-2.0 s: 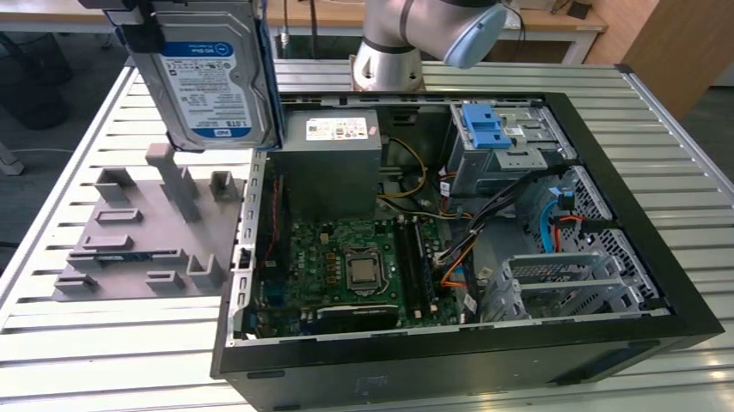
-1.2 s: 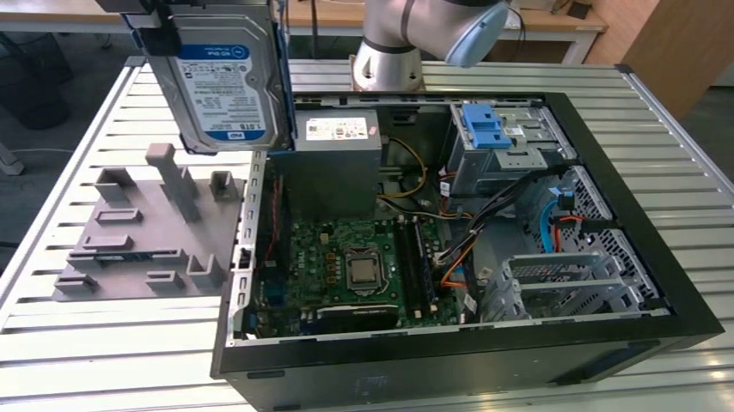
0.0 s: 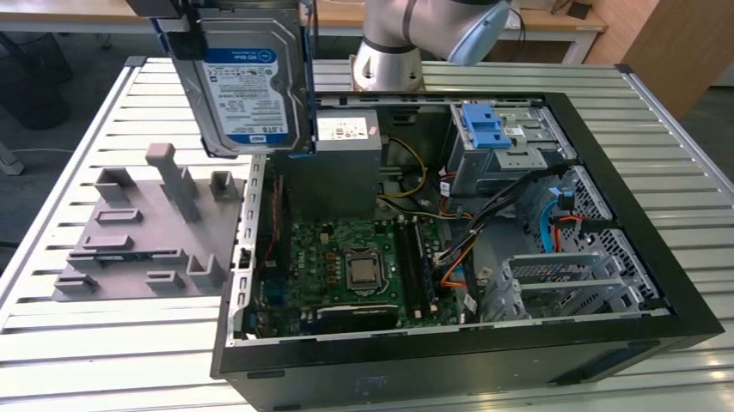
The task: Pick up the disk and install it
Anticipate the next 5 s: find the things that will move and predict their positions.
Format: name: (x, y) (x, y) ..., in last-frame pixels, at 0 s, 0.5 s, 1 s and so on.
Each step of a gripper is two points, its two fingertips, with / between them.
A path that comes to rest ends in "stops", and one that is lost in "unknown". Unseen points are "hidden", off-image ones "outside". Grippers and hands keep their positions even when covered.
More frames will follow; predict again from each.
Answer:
hard drive in blue caddy: (247, 84) (258, 84) (270, 85) (281, 86) (293, 86) (306, 87) (318, 87) (329, 87) (338, 88) (346, 88) (354, 88)
gripper: (202, 44)/(195, 62) (213, 45)/(207, 63) (225, 46)/(219, 64) (237, 47)/(232, 65) (249, 48)/(245, 66) (261, 49)/(257, 67) (275, 49)/(272, 67) (286, 50)/(283, 67) (295, 50)/(293, 68) (304, 50)/(303, 67) (312, 50)/(311, 67)

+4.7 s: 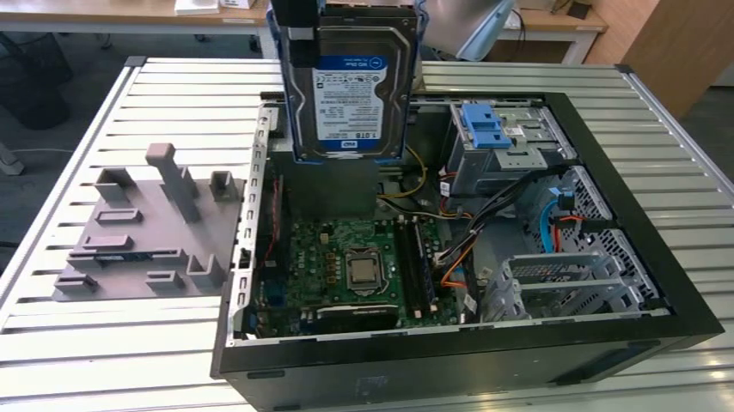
hard drive in blue caddy: (350, 88) (357, 88) (365, 88) (373, 88) (380, 88) (388, 88) (392, 89) (393, 91) (394, 93) (396, 95) (399, 98)
gripper: (308, 50)/(307, 67) (316, 50)/(315, 67) (324, 50)/(324, 67) (332, 50)/(332, 67) (339, 50)/(340, 67) (347, 50)/(348, 67) (351, 50)/(352, 67) (353, 50)/(354, 67) (353, 50)/(354, 67) (353, 52)/(355, 70) (356, 59)/(357, 78)

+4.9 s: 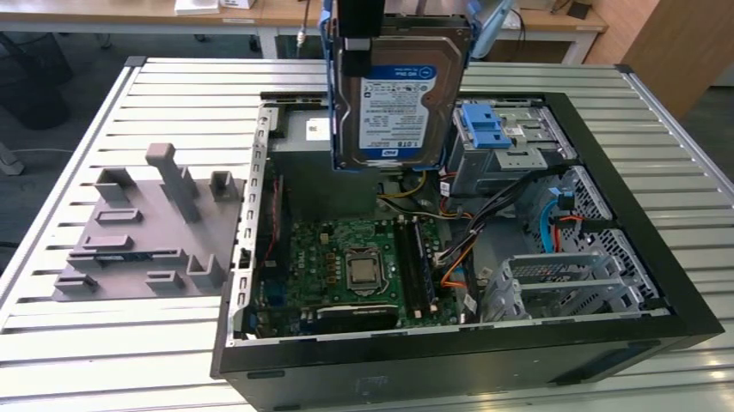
hard drive in blue caddy: (397, 96) (406, 104) (414, 112) (418, 123) (422, 129) (426, 132) (430, 135) (434, 138) (436, 144) (440, 150) (449, 154)
gripper: (354, 58)/(356, 77) (366, 62)/(368, 81) (371, 73)/(373, 93) (374, 85)/(376, 106) (385, 89)/(388, 110) (389, 90)/(393, 111) (389, 91)/(393, 113) (390, 95)/(394, 117) (391, 101)/(395, 124) (393, 107)/(397, 130) (404, 110)/(408, 134)

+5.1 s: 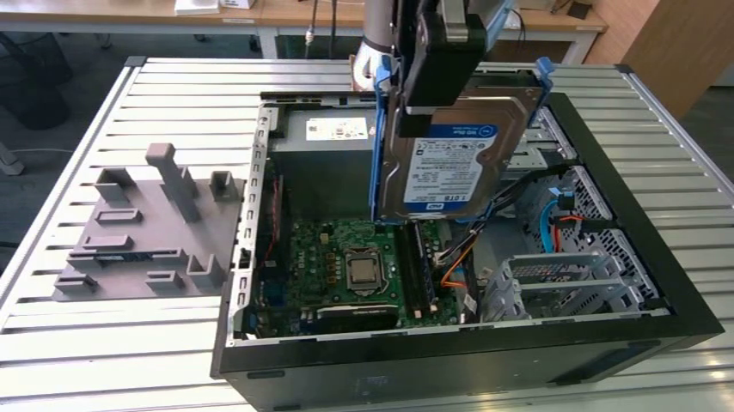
hard drive in blue caddy: (451, 154) (460, 156) (466, 160) (471, 166) (480, 173) (490, 178) (500, 181) (504, 183) stops
gripper: (406, 110)/(411, 134) (416, 112)/(422, 136) (423, 115)/(429, 139) (427, 122)/(433, 146) (433, 129)/(439, 154) (448, 134)/(456, 159) (459, 136)/(467, 162) stops

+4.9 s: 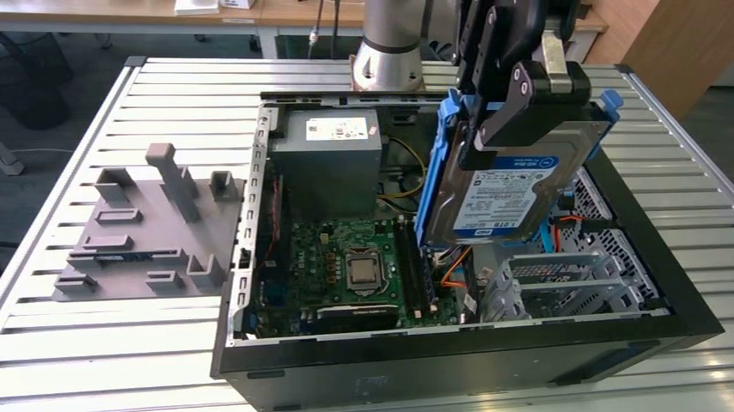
hard drive in blue caddy: (506, 184) (515, 185) (524, 186) (534, 187) (540, 188) (542, 189) (544, 190) (546, 190) (549, 191) stops
gripper: (463, 139)/(471, 165) (476, 141)/(485, 167) (498, 142)/(509, 168) (498, 142)/(509, 168) (498, 143)/(509, 169) (498, 143)/(509, 169) (499, 145)/(510, 171) (502, 145)/(513, 172) (511, 146)/(522, 172) stops

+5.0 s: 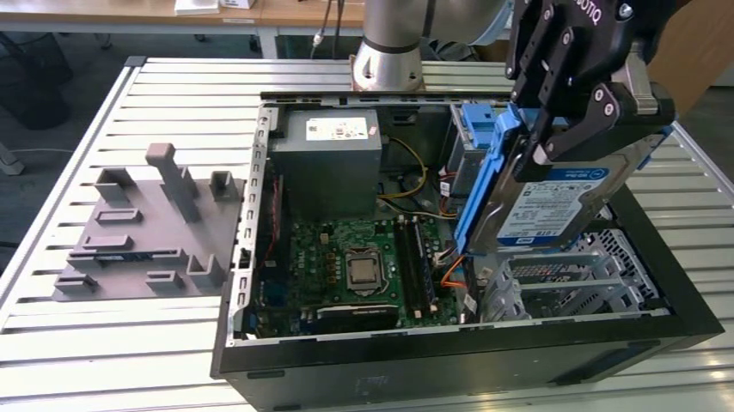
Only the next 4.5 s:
hard drive in blue caddy: (552, 195) (559, 198) (565, 201) (571, 203) (576, 205) (579, 206) (583, 206) (589, 207) (594, 207) (599, 209)
gripper: (513, 149)/(525, 175) (520, 152)/(532, 178) (527, 157)/(540, 183) (535, 159)/(548, 185) (538, 160)/(551, 186) (540, 160)/(553, 187) (546, 162)/(559, 188) (553, 163)/(567, 189) (558, 164)/(572, 190) (563, 165)/(577, 191)

